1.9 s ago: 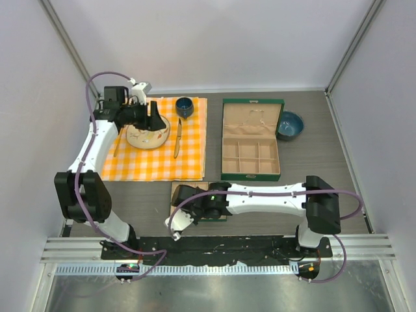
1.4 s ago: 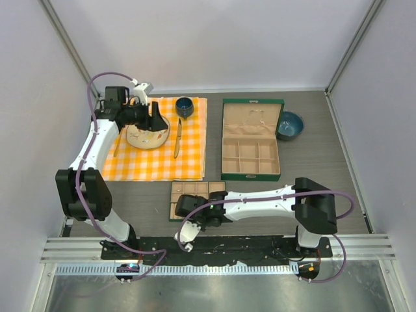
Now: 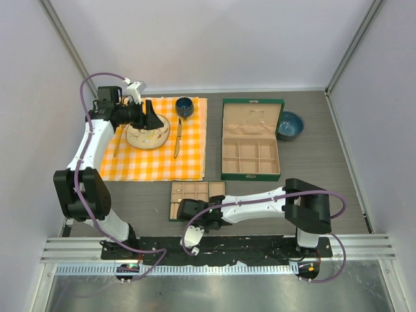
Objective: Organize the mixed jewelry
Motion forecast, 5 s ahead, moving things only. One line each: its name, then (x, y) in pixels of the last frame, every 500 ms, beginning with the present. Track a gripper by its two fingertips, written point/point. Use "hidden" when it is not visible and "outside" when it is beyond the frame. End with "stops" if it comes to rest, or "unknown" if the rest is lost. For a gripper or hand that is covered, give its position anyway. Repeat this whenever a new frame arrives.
robot's left gripper: (154, 123)/(163, 124) (153, 122)/(162, 123) (152, 121)/(162, 123) (151, 122)/(160, 123) (150, 124)/(159, 125) (149, 126)/(158, 126) (149, 126)/(158, 126) (149, 126)/(158, 126) (149, 126)/(158, 126) (151, 131)/(159, 131) (152, 134)/(160, 133)
robot's right gripper: (200, 206)/(198, 205) (200, 206)/(198, 205) (200, 207)/(198, 206) (199, 208)/(197, 207) (199, 208)/(197, 208) (200, 212)/(195, 209) (201, 213)/(194, 209) (202, 210)/(195, 207) (202, 209)/(195, 204) (196, 200)/(191, 193) (205, 180)/(204, 172)

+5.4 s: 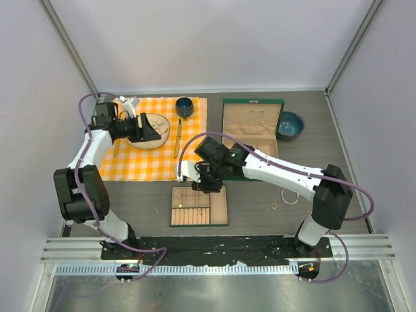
robot's left gripper: (152, 137)/(161, 136) (151, 137)/(160, 136) (150, 137)/(159, 136) (150, 137)/(159, 136) (150, 137)/(159, 136) (150, 137)/(159, 137) (150, 137)/(159, 137) (150, 137)/(159, 137) (157, 142)/(166, 144) (158, 144)/(167, 147) (157, 144)/(167, 147)
robot's right gripper: (205, 192)/(204, 184) (204, 201)/(204, 194) (199, 205)/(198, 198) (200, 210)/(199, 203) (199, 213)/(199, 206) (199, 215)/(199, 208) (202, 209)/(202, 202) (205, 202)/(205, 194) (246, 183)/(247, 176) (272, 198)/(273, 192) (274, 205)/(274, 199)

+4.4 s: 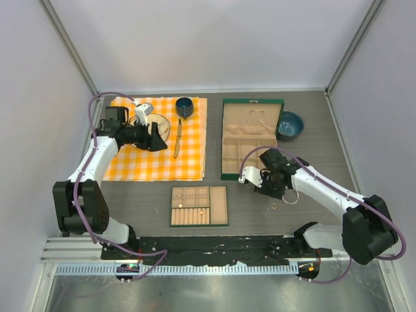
small gold ring: (274, 206) (274, 206) (274, 206) (274, 206) (274, 207) (274, 207) hidden (226, 133) (220, 130) stops
robot's left gripper: (158, 143)/(167, 146) (157, 144)/(167, 147) (157, 145)/(167, 148) (157, 145)/(166, 148) (157, 145)/(166, 148) (157, 147)/(167, 150) (175, 146)/(183, 149) (204, 131)/(212, 134) (211, 127)/(218, 128) stops
robot's right gripper: (272, 196)/(273, 190) (274, 204)/(274, 199) (272, 205)/(273, 200) (272, 206)/(272, 201) (272, 205)/(272, 204) (272, 205)/(272, 203) (251, 165)/(252, 164) (225, 130)/(226, 129) (220, 126)/(221, 125) stops

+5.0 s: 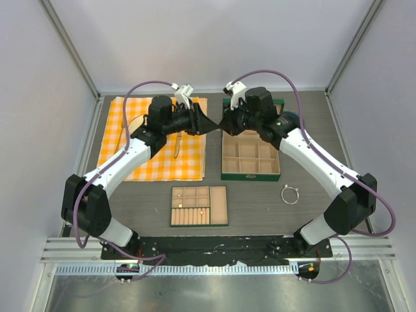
small gold ring: (219, 129) (219, 129) (218, 129) (217, 132) (215, 136) (213, 145) (213, 140) (213, 138) (211, 136) stops
robot's left gripper: (213, 125)/(218, 126) (215, 126)/(218, 126) (218, 127)/(219, 127) (218, 128)/(218, 128) (212, 132)/(213, 132) (211, 146)/(211, 146) (212, 139)/(212, 139) (211, 138)/(211, 138) (209, 136)/(209, 136) stops
robot's right gripper: (219, 126)/(220, 126) (219, 125)/(220, 125) (219, 126)/(220, 125) (218, 131)/(222, 127) (221, 132)/(227, 127) (218, 143)/(222, 136) (216, 151)/(218, 145) (215, 146)/(216, 142) (215, 140)/(216, 136) (213, 138)/(215, 135) (212, 137)/(213, 135)

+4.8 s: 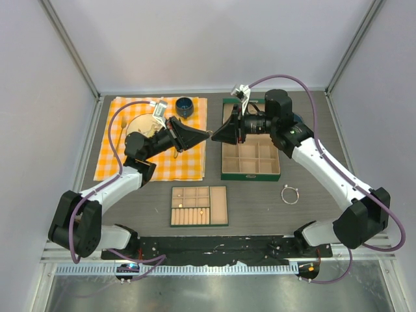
small gold ring: (210, 133) (209, 133) (209, 133) (209, 133) (209, 133) (210, 132) (212, 140) (211, 148) stops
robot's left gripper: (208, 133)/(208, 133) (208, 133)/(208, 133) (208, 133)/(208, 133) (208, 134)/(208, 134) (208, 133)/(208, 134) (205, 132)/(206, 135) (197, 120)/(199, 127) (199, 137)/(200, 150) (206, 143)/(206, 156) (211, 142)/(211, 153) (212, 145)/(212, 150)
robot's right gripper: (212, 138)/(213, 135) (211, 137)/(212, 135) (211, 137)/(211, 136) (211, 137)/(211, 136) (210, 137)/(211, 136) (212, 135)/(212, 135) (217, 141)/(217, 141) (214, 149)/(214, 149) stops

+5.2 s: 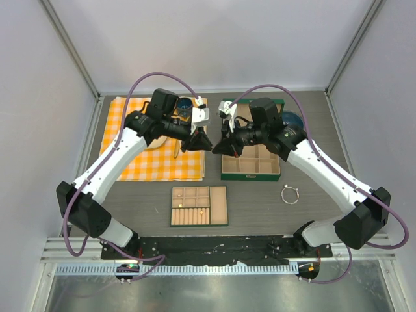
small gold ring: (212, 150) (213, 150) hidden (192, 191) (189, 201) (186, 209) (186, 210) (187, 212) (187, 214) (190, 212) (192, 212)
robot's left gripper: (213, 147)/(213, 149) (213, 149)/(213, 150) (195, 160)/(195, 161) (191, 180)/(192, 180) (185, 208)/(186, 208) (187, 207)/(187, 207) (186, 207)/(186, 207) (186, 211)/(186, 211) (186, 212)/(187, 212) (188, 209)/(189, 209) (191, 209)/(191, 209)
robot's right gripper: (213, 151)/(213, 151) (212, 154)/(214, 149) (222, 146)/(227, 138) (229, 156)/(235, 148) (234, 155)/(240, 147) (239, 155)/(245, 147) (241, 156)/(247, 148) stops

